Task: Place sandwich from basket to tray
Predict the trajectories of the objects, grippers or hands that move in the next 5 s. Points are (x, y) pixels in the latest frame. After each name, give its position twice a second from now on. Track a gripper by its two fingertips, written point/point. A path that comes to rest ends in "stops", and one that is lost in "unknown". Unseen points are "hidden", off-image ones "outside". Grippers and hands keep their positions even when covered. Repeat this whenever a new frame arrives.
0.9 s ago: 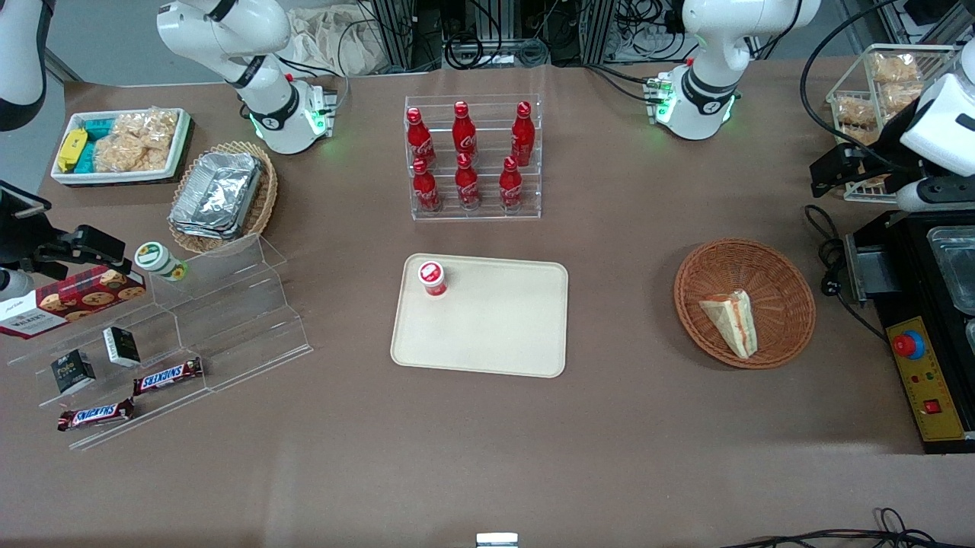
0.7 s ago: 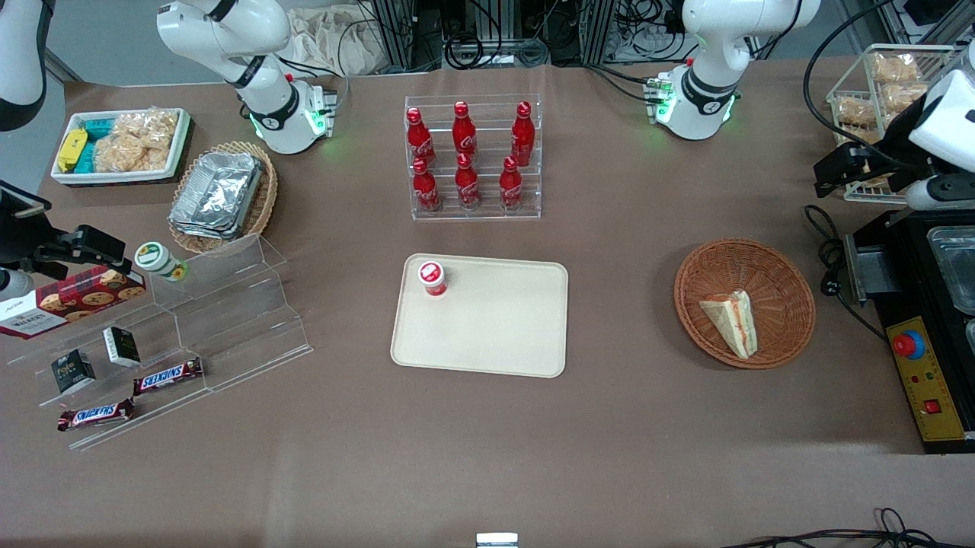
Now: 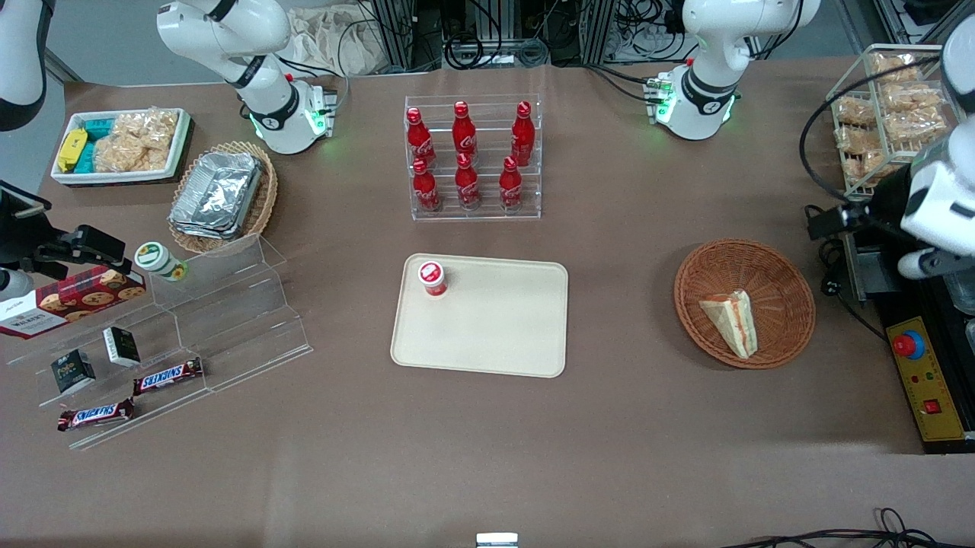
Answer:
wrapped triangular sandwich: (733, 321) (733, 321) (733, 321) (733, 321) (738, 318) (763, 305) (748, 258) (657, 239) (577, 291) (547, 313) hidden
gripper: (814, 245)/(871, 230) (779, 307)/(824, 285) (742, 333)/(781, 312) (720, 333)/(756, 315) (727, 328)/(744, 320) (761, 318)/(770, 314) (754, 261)/(764, 258) (648, 212)/(658, 209) (569, 267)/(578, 266) (540, 305)/(548, 303) (534, 309)/(544, 307)

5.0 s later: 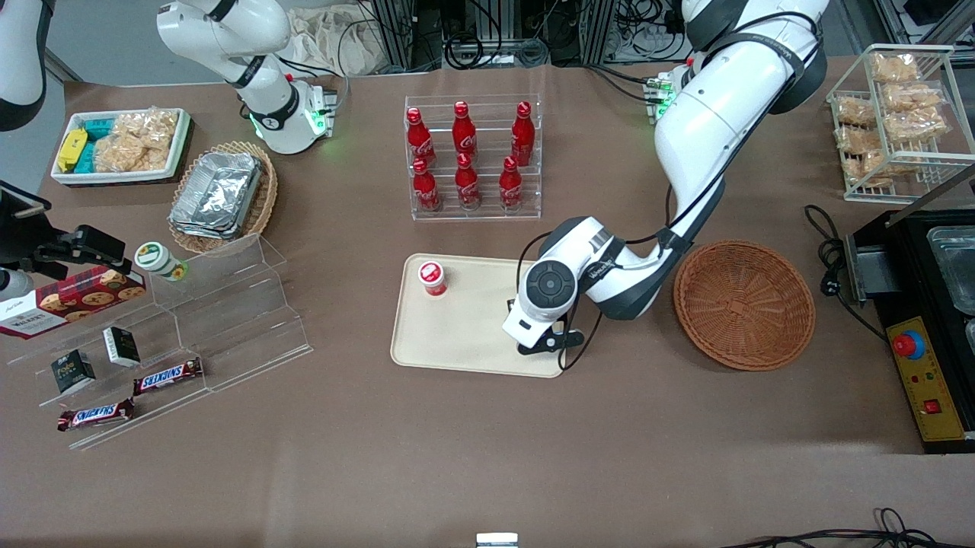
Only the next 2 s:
gripper: (534, 309)/(545, 307) (517, 325)/(555, 312) (603, 309)/(648, 280) (689, 312)/(738, 284) (780, 283)/(837, 265)

